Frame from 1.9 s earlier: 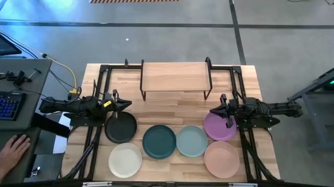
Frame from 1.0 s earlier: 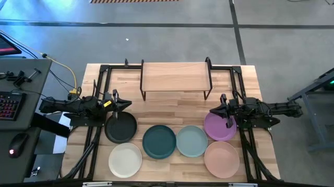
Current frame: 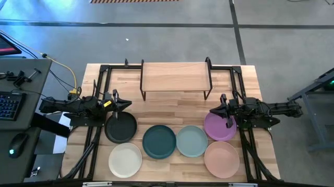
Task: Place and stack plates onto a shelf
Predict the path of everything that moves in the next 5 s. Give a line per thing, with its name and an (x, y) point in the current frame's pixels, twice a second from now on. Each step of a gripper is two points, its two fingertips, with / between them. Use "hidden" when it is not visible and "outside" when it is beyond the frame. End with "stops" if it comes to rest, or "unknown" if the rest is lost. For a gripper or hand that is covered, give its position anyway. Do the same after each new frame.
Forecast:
purple plate: (220, 125) (220, 125) (220, 125) (220, 125) (220, 125) (220, 125) (220, 125) (220, 125) (220, 124) (219, 122) (214, 120)
robot's right gripper: (210, 111)/(210, 111) (210, 111)/(210, 111) (210, 111)/(210, 111) (218, 96)/(218, 96) (227, 90)/(227, 90) (204, 111)/(204, 111) (214, 136)/(217, 132) (211, 139)/(215, 134) (211, 138)/(215, 134) (214, 135)/(214, 134) (215, 133)/(215, 133)

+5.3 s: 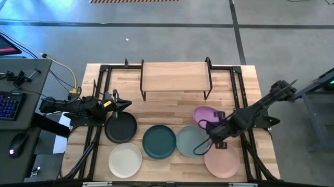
purple plate: (208, 119) (189, 92) (187, 82) (191, 78) (194, 73) stops
robot's left gripper: (132, 103)/(132, 103) (132, 103)/(132, 103) (132, 103)/(132, 103) (132, 103)/(132, 103) (132, 103)/(132, 103) (132, 103)/(132, 103) (132, 103)/(132, 103) (132, 103)/(132, 103) (132, 102)/(132, 103) (131, 101)/(131, 101) (124, 88)/(124, 89)
robot's right gripper: (213, 132)/(213, 132) (197, 109)/(197, 109) (191, 88)/(191, 88) (195, 84)/(195, 84) (194, 87)/(194, 87) (193, 89)/(193, 89) (193, 90)/(194, 87) (193, 94)/(194, 88) (192, 101)/(193, 97) stops

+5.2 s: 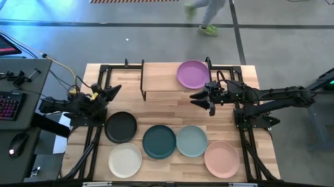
black plate: (121, 127) (121, 127) (121, 127) (121, 127) (121, 126) (120, 125) (119, 123) (128, 109) (151, 75) (161, 73) (161, 73)
robot's left gripper: (122, 86)/(121, 86) (133, 101)/(131, 105) (120, 137)/(123, 142) (113, 141)/(112, 147) (114, 136)/(112, 141) (114, 135)/(113, 138) (113, 136)/(113, 136) (123, 120)/(123, 120) (149, 83)/(149, 83) (156, 86)/(156, 86) (157, 86)/(156, 87)

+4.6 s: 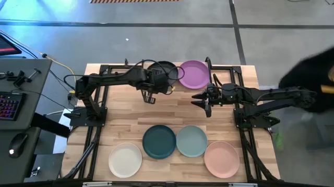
robot's left gripper: (157, 87)/(157, 87) (157, 86)/(156, 88) (158, 82)/(158, 87) (151, 73)/(152, 79) (139, 71)/(140, 76) (137, 70)/(137, 75) stops
robot's right gripper: (191, 102)/(192, 98) (191, 102)/(192, 98) (190, 97)/(190, 93) (193, 85)/(194, 80) (197, 74)/(199, 71) (221, 71)/(221, 71) (212, 72)/(212, 72) (210, 71)/(210, 71) (209, 73)/(209, 73) (211, 75)/(211, 75) (208, 75)/(208, 75)

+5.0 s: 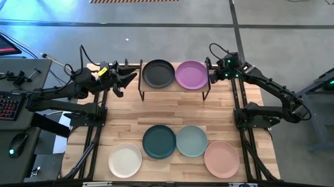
white plate: (125, 160) (125, 160) (125, 160) (125, 160) (125, 160) (127, 155) (132, 142) (136, 129) (154, 83) (160, 69) (159, 70)
robot's left gripper: (136, 68)/(137, 73) (131, 69)/(132, 74) (132, 71)/(133, 76) (141, 98)/(142, 103) (123, 140)/(122, 146) (122, 140)/(122, 145) (122, 145)/(122, 145) (124, 127)/(124, 127) (142, 66)/(142, 66) (151, 61)/(151, 61) (147, 62)/(147, 62)
robot's right gripper: (208, 75)/(208, 75) (216, 79)/(216, 79) (210, 79)/(210, 79) (209, 80)/(209, 80) (207, 81)/(207, 81) (205, 84)/(205, 84) (204, 85)/(204, 85) (204, 85)/(204, 85) (205, 83)/(205, 83) (206, 86)/(206, 86) (206, 86)/(206, 86)

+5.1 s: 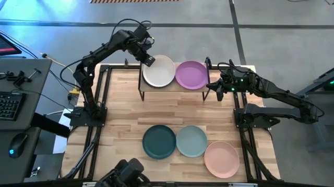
pink plate: (222, 159) (222, 159) (222, 159) (222, 159) (222, 159) (222, 159) (222, 159) (222, 159) (224, 154) stops
robot's left gripper: (148, 63)/(148, 63) (148, 64)/(149, 64) (147, 56)/(150, 59) (144, 66)/(145, 71) (134, 72)/(135, 77) stops
robot's right gripper: (206, 86)/(206, 86) (207, 86)/(207, 86) (207, 86)/(207, 86) (204, 79)/(204, 79) (204, 78)/(204, 78) (200, 107)/(200, 105) (218, 143)/(220, 138) (225, 150)/(226, 144) (221, 146)/(222, 140) (223, 142)/(223, 135) (225, 140)/(226, 134)

